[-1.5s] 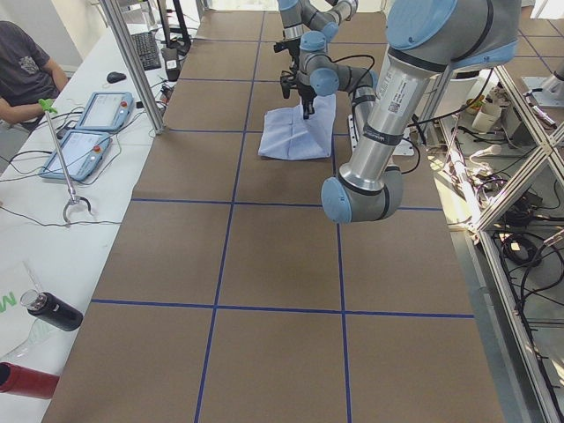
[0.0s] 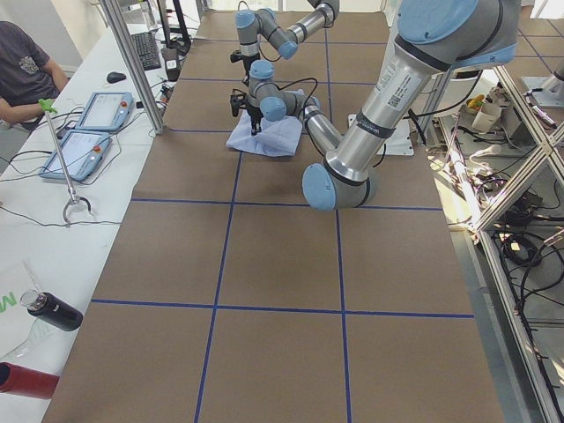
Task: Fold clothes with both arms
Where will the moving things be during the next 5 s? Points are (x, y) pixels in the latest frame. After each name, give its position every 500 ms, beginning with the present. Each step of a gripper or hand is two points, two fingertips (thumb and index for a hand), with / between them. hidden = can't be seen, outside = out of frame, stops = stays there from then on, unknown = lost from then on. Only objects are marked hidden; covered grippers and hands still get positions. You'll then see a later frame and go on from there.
person's hand: outside outside outside outside (78, 55)/(86, 55) (102, 48)/(110, 46) (128, 41)/(137, 36) stops
robot's left gripper: (255, 134)/(255, 134) (242, 138)/(241, 133) (234, 146)/(231, 129) (225, 157)/(224, 139) (222, 163)/(223, 145) (222, 165)/(222, 147) (223, 165)/(222, 148) (214, 163)/(216, 145) (205, 184)/(211, 164) (200, 247)/(213, 222) (214, 303)/(228, 273)
robot's right gripper: (259, 97)/(259, 97) (249, 93)/(258, 89) (247, 94)/(261, 89) (264, 116)/(272, 109) (263, 135)/(266, 124) (253, 137)/(254, 124) (236, 129)/(237, 117) (221, 111)/(223, 100) (222, 68)/(222, 59) (236, 24)/(235, 18) (257, 13)/(256, 7)

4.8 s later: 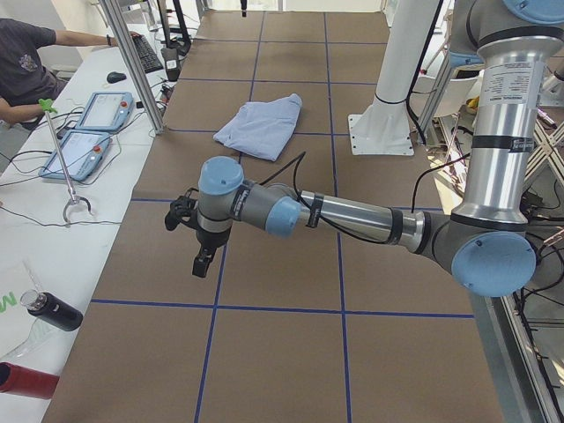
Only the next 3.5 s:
robot's left gripper: (206, 286)/(220, 258) (223, 319)/(236, 287) (229, 328)/(240, 296) (236, 318)/(244, 288) (244, 321)/(253, 291) (253, 313)/(262, 282) (252, 308)/(262, 278) (252, 308)/(261, 277)
robot's right gripper: (250, 16)/(249, 10) (260, 12)/(260, 5) (268, 13)/(269, 5) (277, 12)/(281, 5) stops

